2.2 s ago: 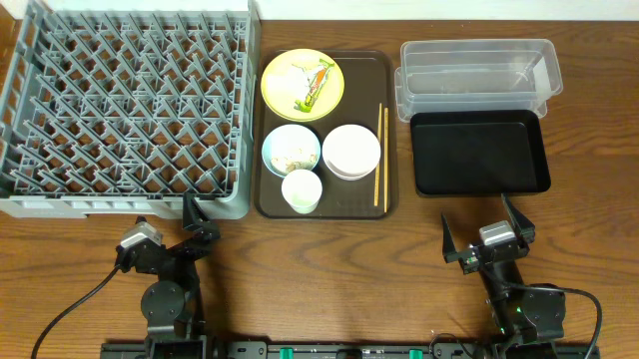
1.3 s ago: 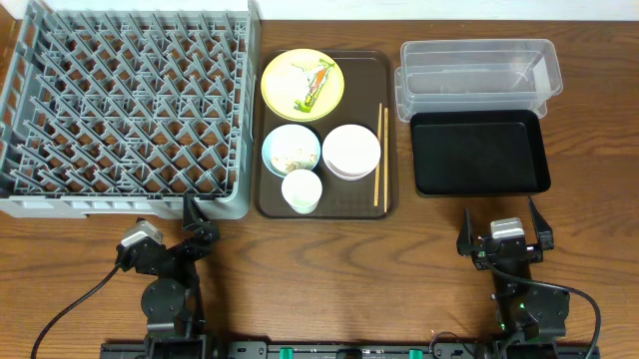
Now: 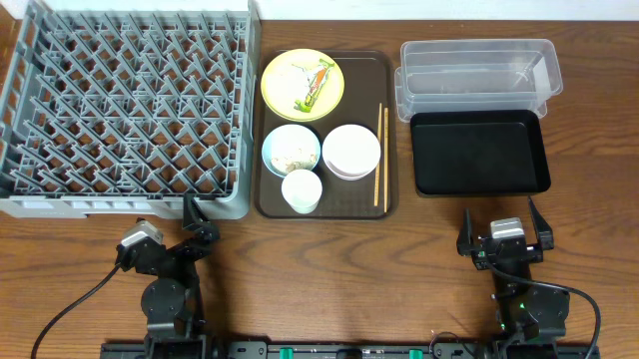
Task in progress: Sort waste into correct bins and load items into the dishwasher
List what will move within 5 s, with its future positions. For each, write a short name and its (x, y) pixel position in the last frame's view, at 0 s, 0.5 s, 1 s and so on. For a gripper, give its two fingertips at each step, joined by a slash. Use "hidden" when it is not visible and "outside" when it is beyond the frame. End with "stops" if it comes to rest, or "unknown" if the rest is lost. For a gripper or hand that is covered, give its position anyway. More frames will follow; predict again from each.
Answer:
robot's right gripper: (467, 209)/(526, 199) (467, 209)/(526, 199) (439, 217)/(493, 194) (445, 209)/(501, 181) (445, 156)/(500, 127) (408, 139)/(456, 104) (386, 138)/(430, 100) (334, 101)/(382, 78) (298, 81)/(341, 77) (297, 97)/(329, 98) (297, 93)/(321, 96)

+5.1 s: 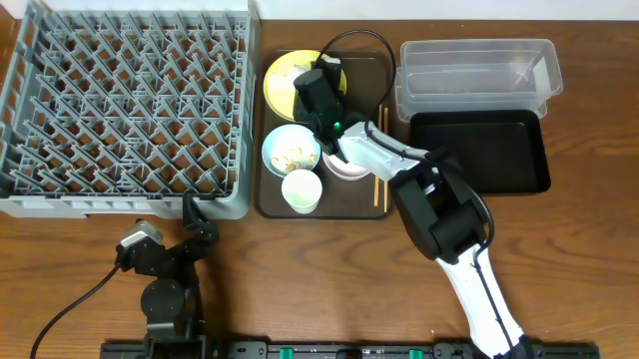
green and orange wrapper: hidden hidden hidden (441, 66) (451, 79) hidden (451, 101) stops
crumpled white napkin: (304, 81) (304, 81) (305, 63) (378, 59) (438, 74) (454, 92) stops
robot's right gripper: (298, 93)/(319, 95) (312, 100)/(312, 100) (312, 74)/(312, 74) (414, 38)/(414, 38) (465, 71)/(465, 71) (453, 75)/(477, 82) (433, 68)/(481, 80) (362, 66)/(409, 63) (281, 125)/(318, 113) (276, 153)/(296, 145) (316, 157)/(333, 154)

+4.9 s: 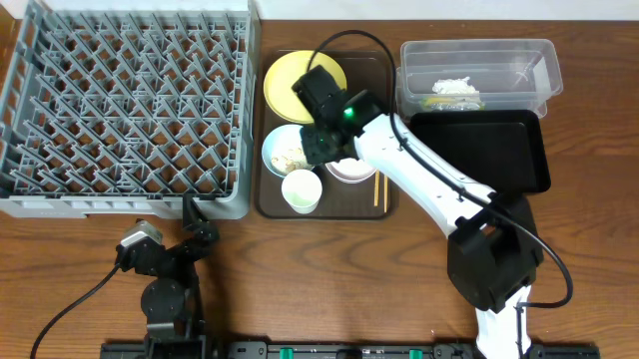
light blue bowl: (292, 151) (292, 151) (292, 151) (292, 151) (292, 151) (292, 151) (292, 151) (295, 150) (302, 150) (309, 149) (315, 146)
white bowl: (352, 155) (352, 155) (360, 161) (368, 167) (369, 169) (368, 170) (368, 170) (369, 171) (370, 175) stops
rice and food scraps: (293, 157) (293, 157) (293, 157) (293, 157) (293, 157) (293, 157) (293, 157) (296, 157) (303, 157) (310, 156) (316, 153)
robot's right gripper: (311, 153)/(330, 149) (325, 168)/(339, 164) (335, 188)/(350, 181) (347, 193)/(353, 190) (315, 155)/(344, 142) (293, 131)/(321, 125) (290, 145)/(313, 142) (300, 154)/(320, 151) (319, 153)/(338, 151) (334, 145)/(352, 144) (345, 128)/(364, 128)

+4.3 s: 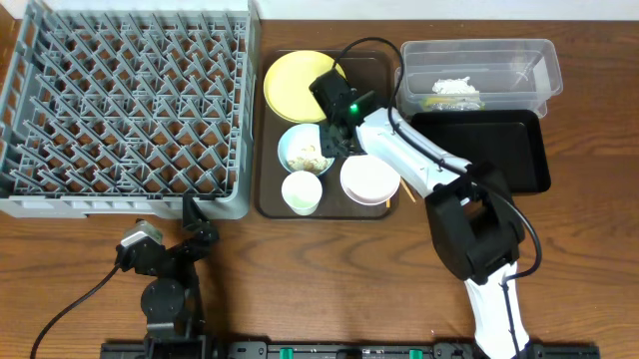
light blue bowl: (307, 150) (312, 147) (318, 145) (319, 145) (319, 145) (318, 138) (325, 131) (363, 133) (390, 144) (419, 138) (448, 142)
rice and food scraps: (308, 157) (313, 154) (319, 152) (321, 152) (321, 152) hidden hidden (366, 139) (395, 148) (423, 143) (453, 148)
robot's right gripper: (330, 146)/(348, 145) (341, 131)/(360, 132) (326, 109)/(350, 108) (283, 122)/(304, 118) (284, 146)/(293, 144) (291, 144)/(291, 144) (295, 135)/(295, 135) (340, 135)/(340, 135) (365, 138)/(365, 138) (389, 131)/(389, 131) (422, 133)/(422, 133)

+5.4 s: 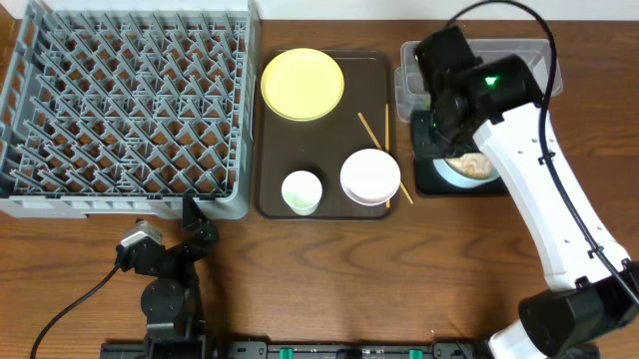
light blue bowl: (466, 157) (459, 166) (461, 152) (454, 138) (452, 136) (455, 137) (460, 138) (462, 137) (460, 133) stops
rice and food scraps: (471, 162) (462, 171) (468, 159) (464, 148) (464, 146) (470, 151) (477, 157) (477, 162) (473, 160) stops
robot's right gripper: (437, 149)/(437, 149) (429, 157)/(429, 157) (441, 147)/(441, 147) (437, 130)/(437, 130) (445, 133)/(445, 133) (462, 125)/(462, 125) (476, 119)/(476, 119) (469, 120)/(469, 120) (473, 114)/(473, 114) stops

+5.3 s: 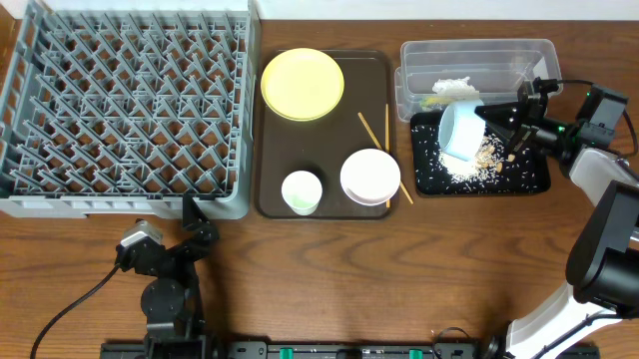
light blue bowl: (461, 130) (461, 129) (466, 124) (470, 119) (464, 116) (451, 115) (438, 114) (378, 112) (344, 122) (337, 120) (327, 108)
robot's right gripper: (474, 111)/(474, 111) (474, 111)/(474, 111) (474, 110)/(474, 110) (482, 103)/(482, 103) (487, 99)/(487, 99) (482, 99)/(482, 99) (446, 98)/(446, 98) (372, 103)/(372, 103) (340, 126)/(340, 126) (328, 121)/(328, 121) (303, 118)/(303, 118)

